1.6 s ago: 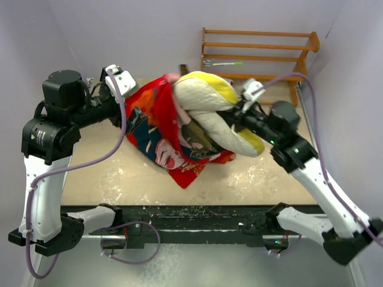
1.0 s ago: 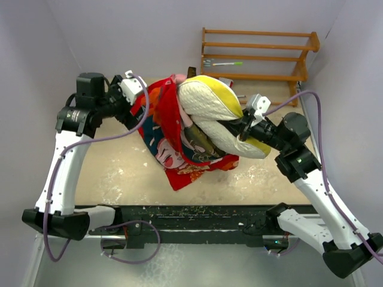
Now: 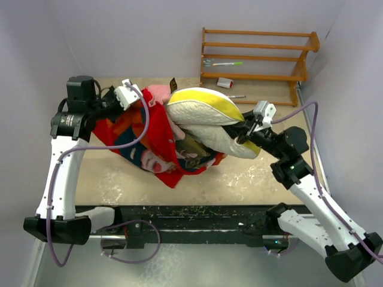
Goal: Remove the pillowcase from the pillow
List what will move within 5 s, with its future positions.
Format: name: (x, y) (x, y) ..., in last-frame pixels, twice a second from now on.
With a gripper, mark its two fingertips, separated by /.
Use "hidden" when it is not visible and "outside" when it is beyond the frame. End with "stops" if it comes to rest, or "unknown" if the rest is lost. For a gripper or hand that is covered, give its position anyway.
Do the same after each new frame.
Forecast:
red patterned pillowcase: (158, 136) (148, 136) (144, 135) (146, 132) (148, 132) (156, 132) (161, 131) (165, 124) (166, 125) (165, 126) (158, 122)
white and yellow pillow: (205, 123) (199, 134) (196, 141) (197, 145) (200, 151) (206, 152) (209, 148) (210, 142) (210, 142) (211, 142) (212, 139)
robot's left gripper: (128, 104)/(128, 104) (126, 105)/(126, 105) (135, 112)/(135, 112) (139, 103)/(139, 103) (150, 107)/(150, 107) (164, 107)/(164, 107) (159, 104)/(159, 104) (104, 88)/(120, 108) (92, 76)/(107, 99) (99, 97)/(101, 102) (83, 79)/(83, 79)
robot's right gripper: (218, 118)/(219, 115) (213, 142)/(225, 128) (216, 140)/(230, 119) (212, 156)/(220, 132) (219, 163)/(228, 137) (214, 152)/(223, 127) (215, 134)/(216, 133) (222, 122)/(223, 121) (221, 127)/(222, 126) (221, 128)/(222, 126) (228, 123)/(229, 122)

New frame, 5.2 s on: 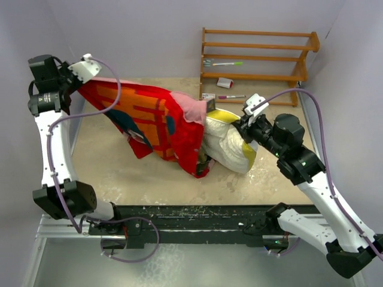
red patterned pillowcase: (154, 120) (132, 110) (139, 106) (156, 111) (171, 116) (168, 117) (165, 119) (143, 113) (118, 107) (121, 110) (125, 108)
white and yellow pillow: (213, 137) (211, 125) (225, 120) (234, 122) (232, 122) (227, 123) (223, 125) (228, 116) (235, 105) (250, 112) (225, 129)
robot's left gripper: (65, 78)/(65, 78) (28, 72)/(28, 72) (28, 75)/(28, 75) (60, 86)/(81, 103) (131, 90)/(141, 109) (140, 87)/(150, 104) (153, 89)/(158, 98) (111, 79)/(111, 79) (56, 69)/(56, 69) (102, 69)/(102, 69) (96, 49)/(96, 49)
robot's right gripper: (234, 119)/(235, 118) (246, 110)/(247, 109) (285, 104)/(286, 104) (276, 100)/(277, 100) (256, 113)/(257, 112) (246, 123)/(247, 122) (246, 125)/(247, 123) (254, 109)/(255, 108) (284, 91)/(285, 91) (266, 100)/(267, 100) (250, 110)/(251, 109)

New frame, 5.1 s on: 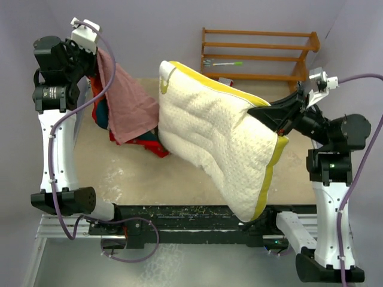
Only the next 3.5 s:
red patterned pillowcase: (124, 108) (128, 108) (133, 108) (138, 111) stops
white and yellow pillow: (220, 135) (222, 140) (224, 145) stops
robot's left gripper: (95, 53)/(95, 53) (97, 51)/(97, 51) (106, 50)/(128, 62) (116, 121)/(128, 138) (98, 107)/(119, 120) (119, 150)/(137, 156) (115, 151)/(135, 156) (115, 153)/(135, 157)
robot's right gripper: (250, 107)/(251, 106) (252, 111)/(265, 114) (250, 92)/(274, 93) (258, 110)/(282, 113) (268, 121)/(292, 128) (279, 141)/(301, 152) (274, 145)/(296, 153) (263, 150)/(285, 153)

